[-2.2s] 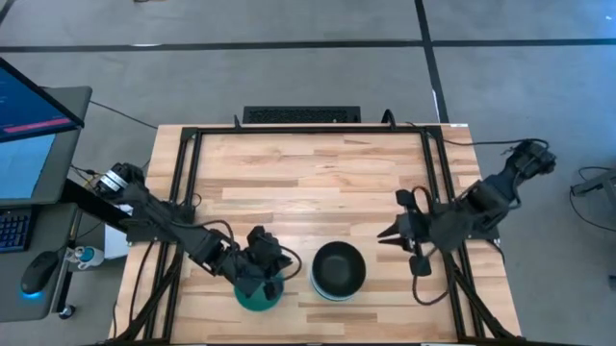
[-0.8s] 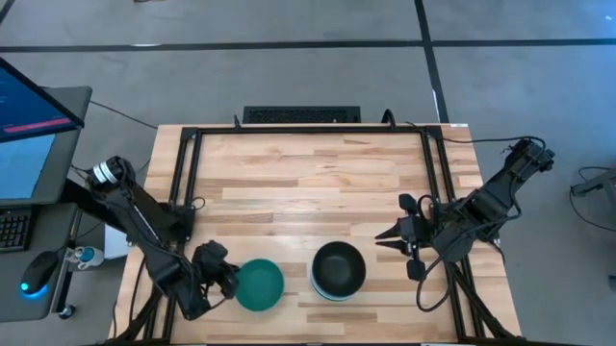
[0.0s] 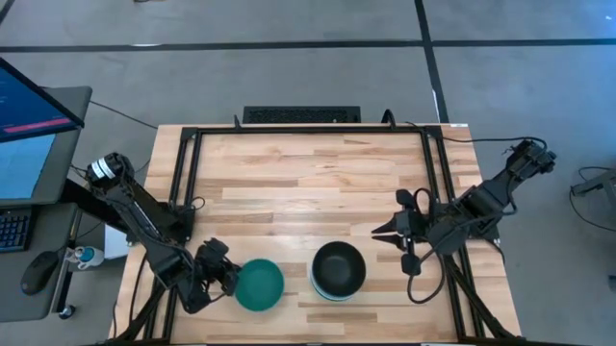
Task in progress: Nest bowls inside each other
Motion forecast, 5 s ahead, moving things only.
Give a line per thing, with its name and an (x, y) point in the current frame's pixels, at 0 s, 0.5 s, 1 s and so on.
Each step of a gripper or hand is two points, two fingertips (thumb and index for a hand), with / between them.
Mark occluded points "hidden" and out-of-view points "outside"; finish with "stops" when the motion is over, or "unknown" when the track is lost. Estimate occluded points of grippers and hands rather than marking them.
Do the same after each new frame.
green bowl: (259, 284) (259, 284) (259, 284) (264, 278) (288, 269) (313, 259) (330, 257) (343, 258) (341, 265) (336, 266) (342, 273)
robot's left gripper: (240, 266)/(241, 267) (240, 263)/(245, 268) (240, 264)/(245, 268) (251, 261)/(252, 261) (281, 254)/(281, 254) (300, 230)/(300, 230) (332, 238)/(332, 238) (330, 235)/(330, 235) (328, 243)/(328, 243) (320, 243)/(320, 243) (329, 254)/(329, 254)
robot's right gripper: (373, 237)/(373, 232) (373, 238)/(373, 233) (373, 238)/(373, 233) (373, 238)/(373, 233) (381, 238)/(380, 233) (405, 240)/(405, 236) (419, 231)/(419, 229) stops

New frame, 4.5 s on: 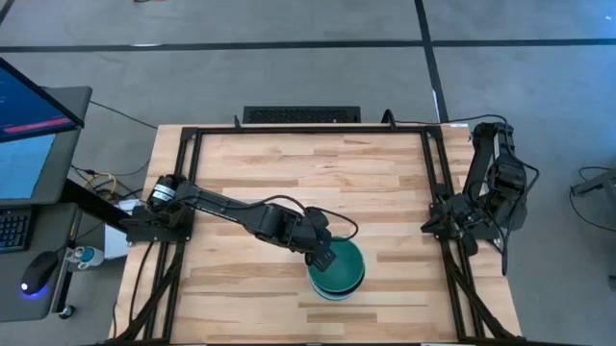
green bowl: (336, 266) (342, 273) (347, 279) stops
black bowl: (339, 269) (343, 276) (346, 282) stops
light blue bowl: (337, 275) (341, 281) (344, 287) stops
hand on the right: outside outside outside outside outside outside outside outside (106, 55)/(100, 62) (167, 16)/(161, 24) (213, 37)/(207, 43)
robot's left gripper: (320, 243)/(320, 243) (329, 254)/(329, 254) (336, 253)/(339, 257) (339, 248)/(342, 252) (352, 239)/(354, 243) (327, 204)/(330, 210) (272, 189)/(274, 195) (208, 148)/(211, 153) (216, 169)/(218, 172) (220, 179)/(221, 182) (227, 191)/(229, 194)
robot's right gripper: (422, 231)/(421, 228) (422, 231)/(421, 228) (422, 231)/(421, 229) (422, 231)/(421, 229) (422, 232)/(421, 229) (429, 224)/(428, 221) (433, 194)/(432, 191) (434, 166)/(434, 163) (421, 171)/(422, 168) (408, 184)/(409, 182) (403, 189)/(404, 187)

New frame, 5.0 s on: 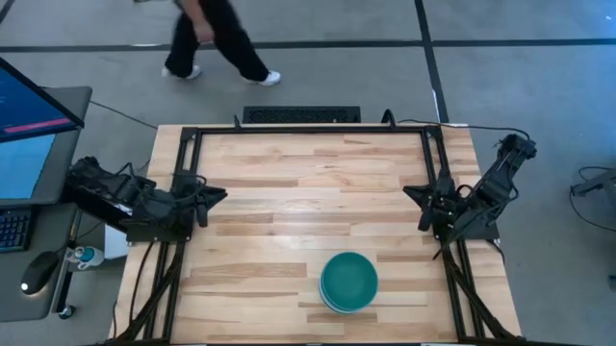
hand on the right: (213, 37)/(207, 43) (293, 40)/(286, 45) (372, 42)/(365, 48) (452, 44)/(445, 50) (519, 60)/(518, 65) (585, 75)/(592, 80) outside outside outside outside outside
robot's left gripper: (227, 191)/(229, 194) (234, 195)/(235, 198) (234, 194)/(235, 198) (237, 197)/(238, 200) (243, 201)/(244, 203) stops
robot's right gripper: (403, 189)/(404, 187) (403, 189)/(404, 187) (397, 196)/(398, 194) (396, 197)/(397, 195) (396, 197)/(397, 195) (396, 198)/(397, 196) (393, 212)/(393, 210) stops

